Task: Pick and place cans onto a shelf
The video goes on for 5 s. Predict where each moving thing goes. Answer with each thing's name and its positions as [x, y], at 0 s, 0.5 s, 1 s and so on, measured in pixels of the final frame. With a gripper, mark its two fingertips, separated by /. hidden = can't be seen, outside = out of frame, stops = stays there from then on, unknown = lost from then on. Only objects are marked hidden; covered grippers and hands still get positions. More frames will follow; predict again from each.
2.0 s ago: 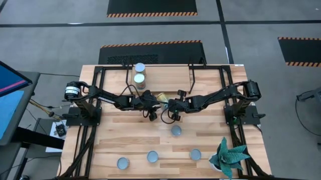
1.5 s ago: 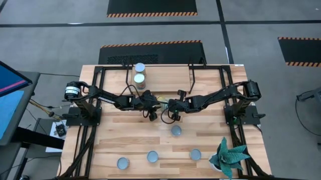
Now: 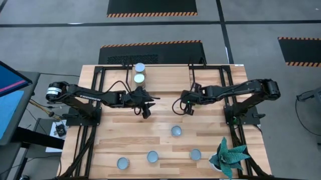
yellow-label can: hidden hidden hidden [199, 101] [199, 101] [198, 102] [198, 102] [196, 103] [193, 104] [186, 103] [169, 93]
robot's left gripper: [154, 101]/[155, 103] [152, 100]/[153, 103] [152, 99]/[153, 102] [151, 98]/[153, 101] [149, 96]/[150, 99] [132, 89]/[134, 92] stops
robot's right gripper: [185, 99]/[185, 99] [191, 99]/[191, 98] [210, 101]/[210, 100] [213, 98]/[214, 97] [214, 97]/[214, 97] [206, 94]/[208, 93] [202, 98]/[208, 95] [202, 100]/[207, 96] [199, 101]/[199, 101] [192, 101]/[192, 101] [175, 89]/[175, 89]

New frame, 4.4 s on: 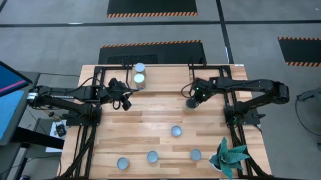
yellow-label can: [190, 105] [173, 95] [164, 85] [162, 82] stops
robot's right gripper: [194, 101]/[194, 101] [180, 93]/[180, 93] [167, 77]/[167, 77] [164, 75]/[164, 75] [162, 72]/[162, 72] [162, 73]/[162, 72] [162, 74]/[163, 71] [169, 75]/[170, 72] [173, 84]/[174, 81] stops

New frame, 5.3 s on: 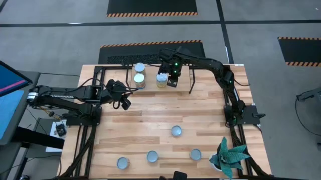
yellow-label can: [161, 80] [161, 81] [161, 81] [154, 82] stops
robot's left gripper: [129, 91]/[131, 93] [129, 91]/[131, 93] [129, 91]/[131, 93] [129, 91]/[131, 93] [129, 91]/[131, 93] [129, 91]/[131, 93] [128, 92]/[130, 94] [128, 92]/[130, 94] [129, 92]/[131, 94] [129, 97]/[130, 100] [126, 119]/[127, 122]
robot's right gripper: [172, 84]/[172, 81] [172, 83]/[172, 81] [167, 79]/[168, 76] [161, 81]/[161, 78] [158, 83]/[159, 80] [159, 80]/[160, 77] [162, 85]/[163, 82] [158, 82]/[159, 79] [166, 84]/[167, 81] [170, 99]/[170, 96] [164, 103]/[165, 99]

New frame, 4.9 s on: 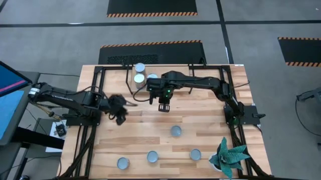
orange-label can: [123, 163] [123, 163] hidden hidden hidden [141, 116] [141, 116] [141, 116] hidden hidden [141, 116]
silver-topped can: [152, 157] [152, 157] [152, 157] [152, 157] [152, 157] [152, 157] [152, 157] [154, 151] [160, 134] stops
robot's left gripper: [128, 110]/[129, 112] [122, 142]/[122, 143] [120, 165]/[120, 165] [125, 151]/[125, 151] [141, 118]/[141, 118] [152, 149]/[152, 149] [152, 158]/[152, 158] [157, 146]/[157, 146] [154, 124]/[154, 124] [141, 124]/[141, 124] [141, 115]/[141, 118]
robot's right gripper: [163, 103]/[163, 99] [169, 103]/[170, 100] [169, 112]/[169, 108] [170, 115]/[170, 112] [176, 109]/[177, 105] [179, 113]/[180, 109] [183, 125]/[184, 120] [183, 124]/[183, 120] [182, 123]/[183, 118] [187, 122]/[188, 117] [200, 103]/[202, 99]

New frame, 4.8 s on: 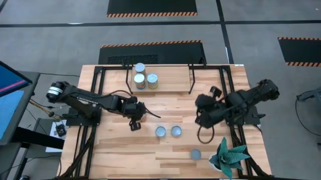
orange-label can: [141, 116] hidden hidden [172, 86] [170, 79] [168, 70] hidden hidden hidden [165, 72] [165, 72]
robot's left gripper: [142, 116]/[142, 117] [141, 115]/[141, 120] [143, 115]/[143, 117] [164, 108]/[164, 108] [170, 73]/[170, 73] [167, 73]/[167, 73] [166, 73]/[166, 74] [166, 73]/[166, 74] [164, 99]/[163, 101] [159, 123]/[158, 126] [163, 132]/[163, 134]
robot's right gripper: [196, 106]/[198, 102] [204, 101]/[206, 98] [204, 101]/[206, 98] [203, 101]/[206, 98] [203, 98]/[205, 95] [203, 94]/[205, 91] [202, 95]/[205, 92] [202, 95]/[205, 92] [205, 97]/[208, 95] [215, 106]/[217, 103] [217, 110]/[219, 107]

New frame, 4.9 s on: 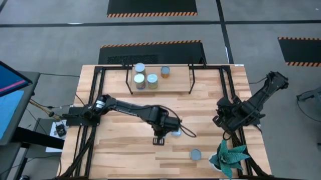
silver-topped can: hidden hidden [160, 132] [160, 132] [160, 132] [160, 132] [161, 132] [163, 128] [170, 114] [169, 90] [167, 85]
robot's left gripper: [162, 130]/[161, 132] [157, 126]/[157, 129] [155, 127]/[155, 130] [158, 123]/[158, 125] [161, 125]/[161, 127] [160, 124]/[161, 128] [160, 124]/[161, 129] [161, 125]/[161, 125] [171, 108]/[171, 108] [167, 84]/[167, 84] [169, 80]/[169, 80]

